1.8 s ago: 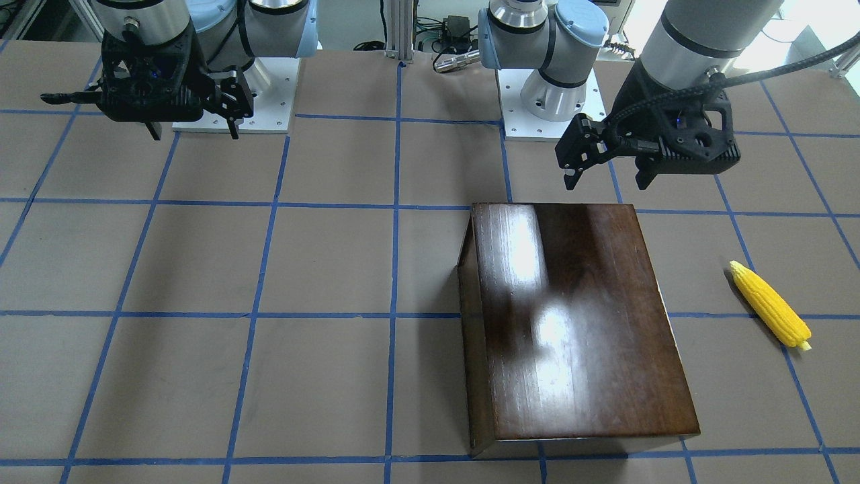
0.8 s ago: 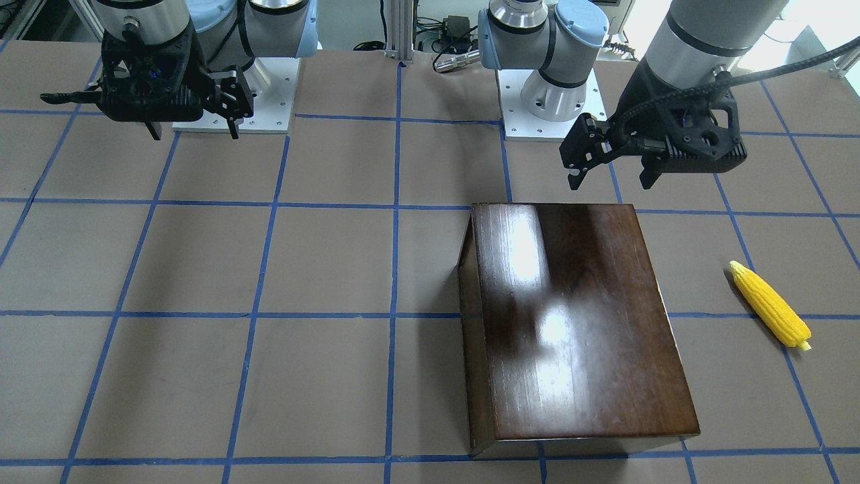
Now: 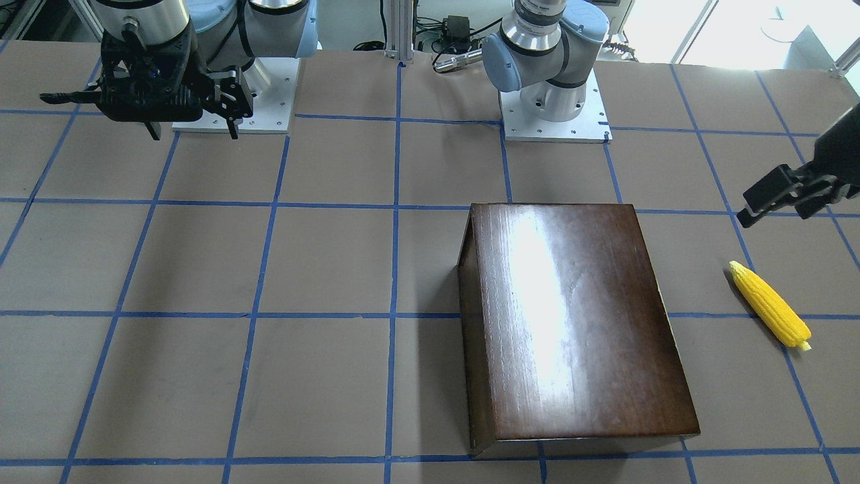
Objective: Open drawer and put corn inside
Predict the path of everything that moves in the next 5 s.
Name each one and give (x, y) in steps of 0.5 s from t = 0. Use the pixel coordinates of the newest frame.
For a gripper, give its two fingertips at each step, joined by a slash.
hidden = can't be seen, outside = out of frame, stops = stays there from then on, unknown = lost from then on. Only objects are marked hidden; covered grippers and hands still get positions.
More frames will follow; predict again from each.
robot's left gripper: (796, 215)/(742, 223) (806, 248)/(757, 252) (764, 289)/(723, 279) (729, 310)/(695, 298) (700, 320)/(668, 307) (688, 322)/(656, 310) (681, 324)/(650, 312) (679, 324)/(648, 312) (681, 324)/(650, 313) (683, 323)/(652, 312) (697, 319)/(667, 309)

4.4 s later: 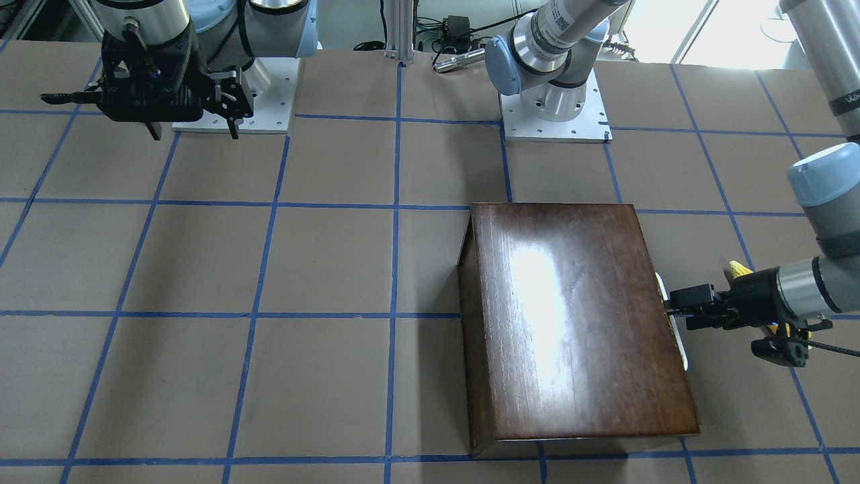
wooden drawer with pale interior: (601, 323) (612, 323) (623, 323) (634, 323) (642, 323) (650, 323) (658, 323) (666, 323) stops
robot's left gripper: (683, 323)/(652, 312) (694, 320)/(664, 310) (706, 316)/(677, 308) (718, 312)/(690, 305) (728, 309)/(700, 302) (734, 306)/(706, 300) (741, 304)/(714, 297) (746, 301)/(720, 295) (761, 297)/(733, 290) (798, 276)/(761, 270) (833, 272)/(790, 273)

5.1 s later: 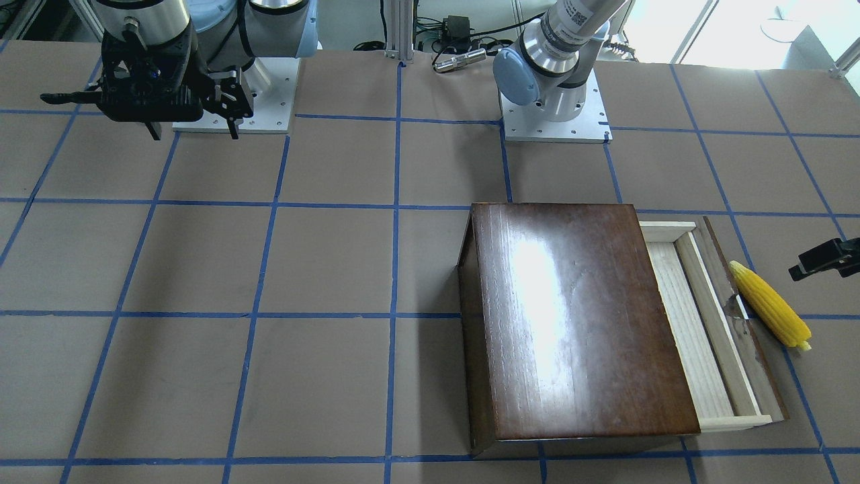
yellow corn cob: (770, 305) (770, 305) (770, 305) (770, 305) (770, 305) (771, 306) (774, 306) (799, 296) (826, 285) (798, 279) (769, 273)
robot's left gripper: (837, 272)/(793, 276) (839, 284)/(794, 288) (821, 302)/(776, 302) (795, 311)/(753, 310) (784, 313)/(744, 311) (782, 315)/(747, 314) (773, 317)/(754, 316) (779, 316)/(759, 316) (805, 305)/(796, 305) (816, 282)/(813, 282) (760, 288)/(757, 288)

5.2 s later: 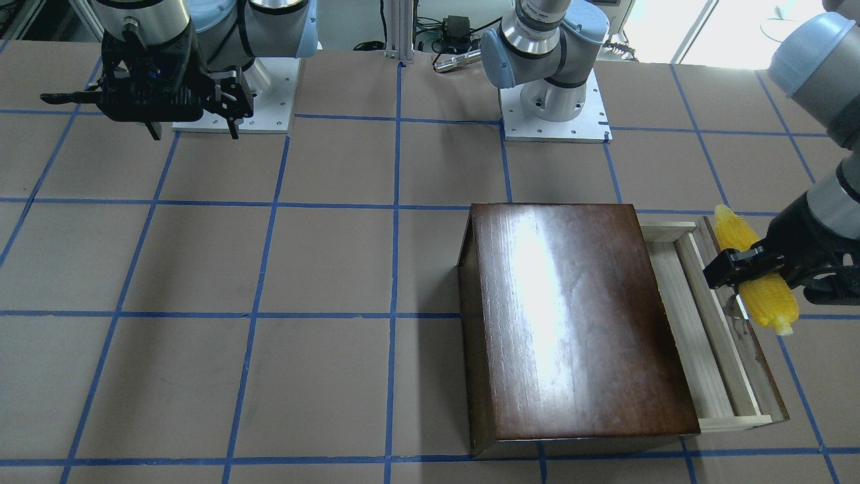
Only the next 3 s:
yellow corn cob: (755, 270) (737, 289) (718, 307) (703, 322) stops
robot's left gripper: (731, 293)/(728, 293) (708, 304)/(705, 304) (716, 306)/(691, 305) (740, 299)/(684, 297) (744, 253)/(682, 249) (727, 191)/(662, 185) (627, 182)/(563, 178)

